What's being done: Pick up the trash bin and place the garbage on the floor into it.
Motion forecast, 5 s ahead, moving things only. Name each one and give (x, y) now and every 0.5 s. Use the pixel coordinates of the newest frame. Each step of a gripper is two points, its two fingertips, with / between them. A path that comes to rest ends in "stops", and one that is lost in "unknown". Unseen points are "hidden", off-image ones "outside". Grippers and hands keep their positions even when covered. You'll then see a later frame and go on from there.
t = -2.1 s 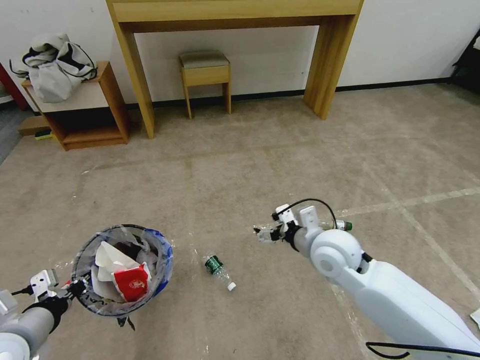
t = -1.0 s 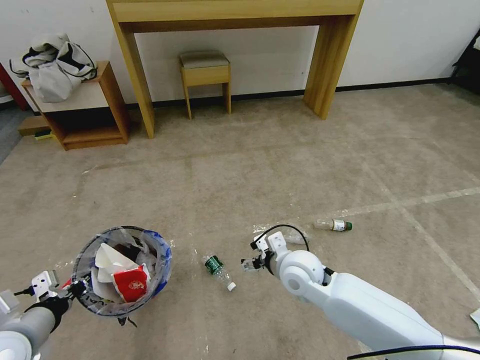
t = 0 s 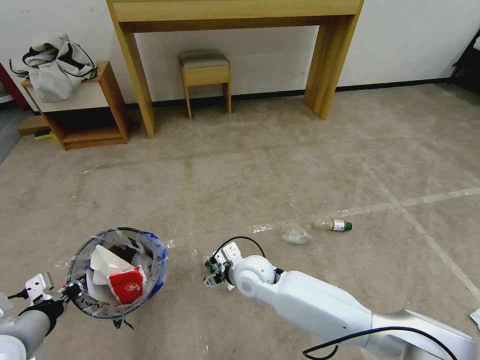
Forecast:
trash bin with plastic liner: (118, 274) (117, 274) (116, 275) (116, 275) (117, 275) (118, 275) (119, 274) (121, 274) (124, 272) (129, 270) (134, 268)
clear bottle with green label: (219, 272) (219, 272) (219, 272) (219, 272) (219, 272) (218, 273) (216, 264) (213, 252) (183, 218) (135, 198) (87, 177)
robot's left gripper: (85, 277)/(86, 277) (85, 278)/(85, 278) (83, 279)/(83, 279) (84, 279)/(84, 279) (85, 279)/(85, 278) (86, 278)/(86, 278) (87, 278)/(88, 278) (88, 278)/(88, 277) (92, 274)/(92, 274) (100, 271)/(100, 271) (104, 269)/(104, 268)
robot's right gripper: (228, 262)/(205, 277) (229, 257)/(206, 271) (227, 261)/(206, 274) (226, 262)/(205, 275) (221, 261)/(202, 273) (221, 265)/(208, 273) (220, 266)/(215, 269) (215, 252)/(210, 255) (188, 190)/(183, 193) (130, 148)/(123, 152) (87, 177)/(80, 183)

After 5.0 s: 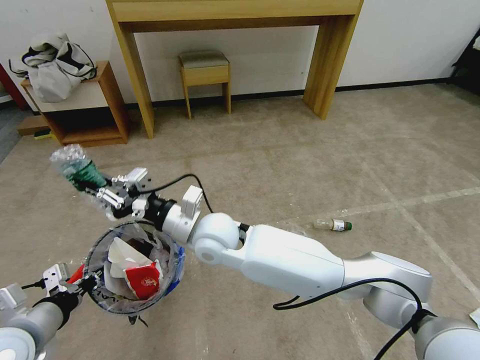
clear bottle with green label: (87, 177) (97, 199) (107, 221) (115, 236) (120, 240) (125, 244) (128, 243) (130, 244) (128, 248) (133, 251) (132, 248)
robot's right gripper: (87, 177)/(80, 183) (99, 201)/(93, 206) (109, 221)/(103, 226) (114, 232)/(109, 238) (116, 234)/(111, 240) (122, 240)/(117, 245) (125, 239)/(121, 244) (127, 240)/(123, 246) (129, 239)/(118, 253) (131, 234)/(114, 255) (125, 230)/(110, 249)

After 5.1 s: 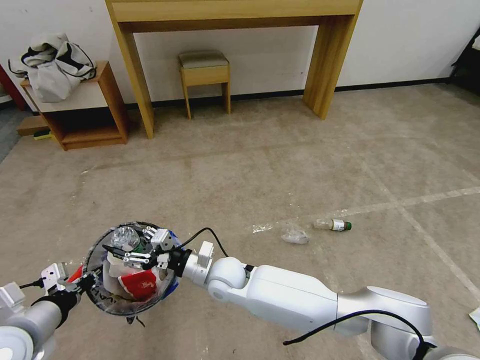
crumpled clear plastic bag: (295, 235) (295, 235) (295, 235) (295, 235) (295, 235) hidden (295, 235) (295, 235) (293, 234) (279, 232) (248, 228)
robot's right gripper: (124, 228)/(109, 247) (122, 221)/(106, 240) (134, 224)/(110, 255) (135, 226)/(109, 258) (133, 209)/(107, 242) (174, 138)/(145, 160) (329, 84)/(295, 89) (434, 102)/(389, 98) (449, 131)/(400, 127) (444, 140)/(396, 136) (436, 142)/(390, 137)

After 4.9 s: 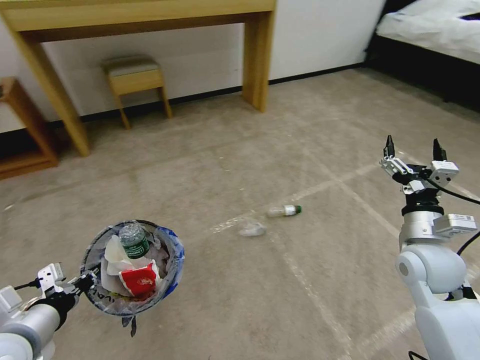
trash bin with plastic liner: (132, 268) (131, 268) (129, 268) (128, 268) (127, 269) (127, 270) (126, 270) (124, 270) stops
clear bottle with green label: (135, 243) (134, 243) (131, 243) (131, 243) (129, 243) (129, 243) (129, 244) (127, 244) stops
crumpled clear plastic bag: (251, 228) (234, 227) (233, 227) (231, 238) (232, 255) (233, 267) stops
robot's left gripper: (100, 266)/(100, 266) (98, 266)/(98, 266) (96, 266)/(96, 266) (96, 267)/(96, 267) (95, 267)/(95, 267) (94, 268)/(94, 268) (93, 268)/(93, 268) (91, 270)/(91, 269) (92, 267)/(92, 267) (92, 268)/(92, 268) (89, 270)/(89, 270)
robot's right gripper: (439, 141)/(392, 137) (424, 143)/(380, 140) (410, 145)/(367, 143) (400, 146)/(358, 146) (396, 146)/(354, 146) (396, 147)/(354, 147) (393, 147)/(352, 147) (378, 143)/(339, 146) (319, 181)/(288, 187) (281, 233)/(257, 247) (255, 254)/(242, 279)

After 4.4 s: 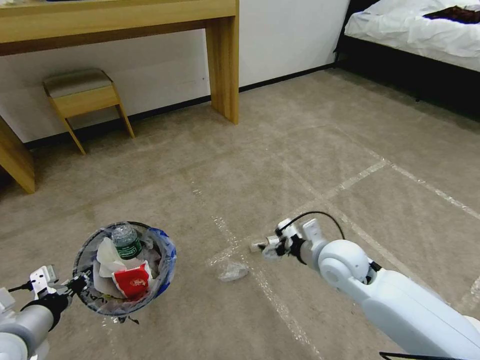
crumpled clear plastic bag: (233, 271) (233, 271) (233, 271) (230, 271) (229, 272) (231, 272) (234, 263) (230, 229) (202, 173) (152, 177) (118, 212)
robot's left gripper: (92, 267)/(93, 267) (89, 270)/(89, 270) (86, 273)/(86, 273) (86, 275)/(86, 275) (87, 275)/(87, 275) (88, 275)/(88, 275) (89, 275)/(89, 275) (90, 271)/(90, 271) (96, 267)/(96, 267) (99, 264)/(99, 264) (99, 262)/(99, 262)
robot's right gripper: (287, 227)/(261, 239) (258, 247)/(243, 271) (254, 266)/(242, 291) (236, 262)/(225, 286) (233, 256)/(223, 280) (233, 261)/(226, 276) (234, 266)/(233, 268) (234, 218)/(234, 218) (213, 165)/(213, 165) (142, 168)/(142, 168) (126, 220)/(126, 220)

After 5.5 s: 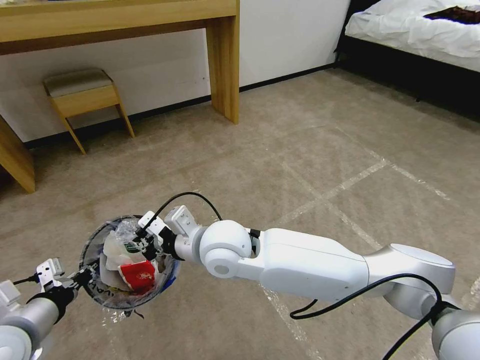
crumpled clear plastic bag: (131, 232) (134, 236) (137, 241) (140, 245) (139, 247) (139, 251) (142, 256) (145, 257) (145, 257) (142, 258) (140, 259)
robot's right gripper: (134, 238)/(134, 238) (141, 242)/(141, 242) (146, 247)/(146, 247) (151, 246)/(151, 246) (151, 240)/(144, 248) (158, 233)/(134, 258) (159, 231)/(132, 260) (158, 220)/(129, 247) (147, 210)/(116, 238) (149, 174)/(114, 198) (203, 114)/(168, 122)

